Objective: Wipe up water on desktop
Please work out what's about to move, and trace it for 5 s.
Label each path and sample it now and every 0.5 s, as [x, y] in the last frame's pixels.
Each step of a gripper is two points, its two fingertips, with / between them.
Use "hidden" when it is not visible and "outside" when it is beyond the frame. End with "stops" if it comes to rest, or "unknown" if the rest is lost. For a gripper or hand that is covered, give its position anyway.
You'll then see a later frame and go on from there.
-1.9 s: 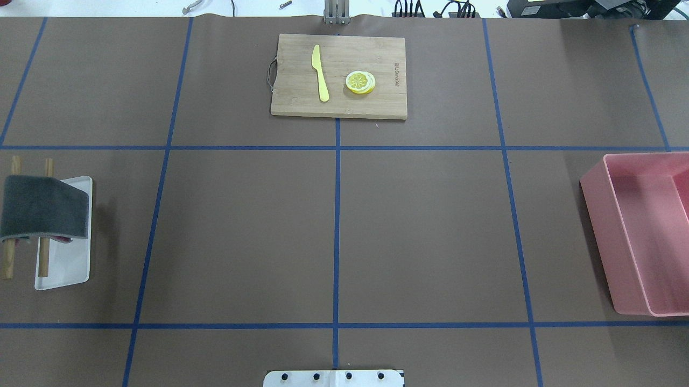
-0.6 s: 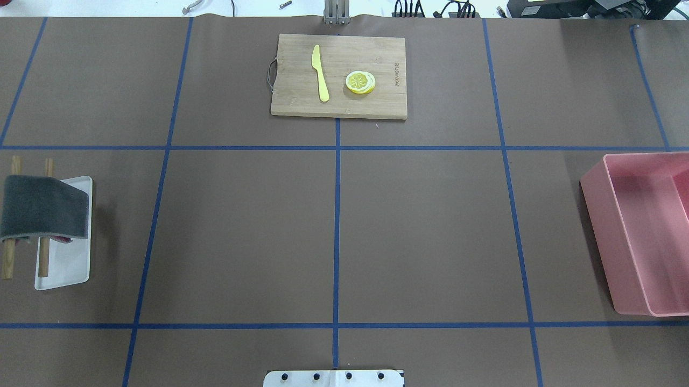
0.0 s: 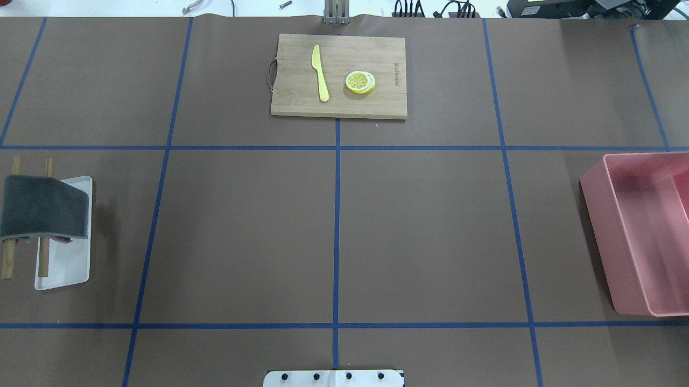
grey and pink cloth: [44, 209] [44, 209] [46, 209] [61, 200] [96, 180] [138, 161] [234, 150] [325, 138] [341, 135] [350, 136] [363, 153]
robot's left gripper: outside outside/[24, 190] outside/[26, 198] [12, 202]/[20, 200] [30, 199]/[32, 199] [119, 145]/[121, 144] [253, 130]/[254, 129] [316, 116]/[318, 115] [335, 109]/[336, 107] [341, 111]/[342, 109] [358, 131]/[359, 130]
robot's right gripper: outside outside outside outside outside [645, 151]/[674, 141] [558, 141]/[585, 128] [464, 138]/[494, 120] [391, 165]/[425, 140] [357, 197]/[394, 169] [351, 200]/[388, 171]

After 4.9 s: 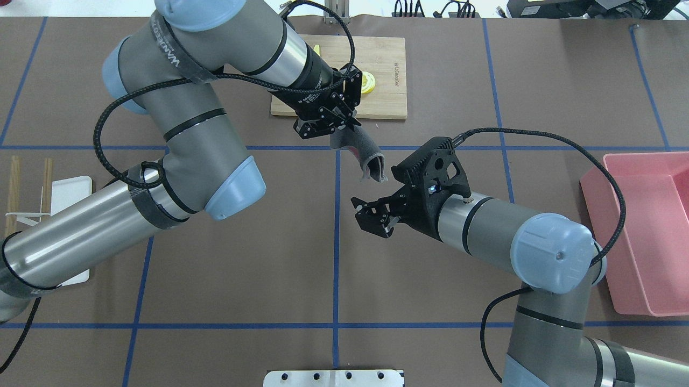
grey and pink cloth: [362, 149] [369, 165] [375, 173] [374, 176] [403, 187] [439, 200] [478, 224] [509, 257] [431, 281] [421, 279] [507, 259]
robot's left gripper: [354, 126]/[355, 124] [364, 142]/[366, 141] [370, 151]/[372, 149] [370, 152]/[372, 151] [347, 142]/[361, 126] [225, 119]/[258, 82] [97, 111]/[137, 92] [1, 102]/[48, 96] outside/[38, 99] stops
robot's right gripper: [353, 201]/[389, 172] [352, 195]/[389, 167] [354, 188]/[387, 164] [367, 176]/[370, 174] [373, 178]/[375, 177] [413, 200]/[415, 199] [503, 231]/[506, 231] [509, 254]/[511, 254] [416, 269]/[418, 269] [396, 266]/[399, 267] [515, 257]/[517, 257]

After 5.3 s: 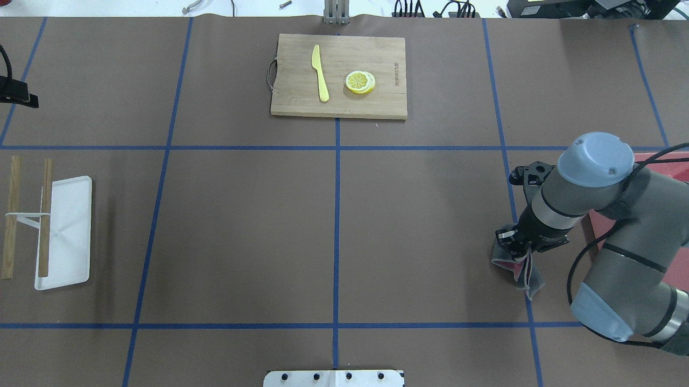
grey and pink cloth: [517, 262] [420, 283] [379, 284] [457, 273] [553, 249] [643, 241] [681, 246] [674, 260] stops
robot's left gripper: outside/[34, 102] outside/[10, 110] outside outside outside outside outside outside outside outside outside
robot's right gripper: [512, 258]/[514, 258] [409, 271]/[412, 271] [354, 267]/[356, 267] [458, 269]/[460, 269] [556, 242]/[559, 242] [676, 240]/[678, 240] outside outside outside outside outside

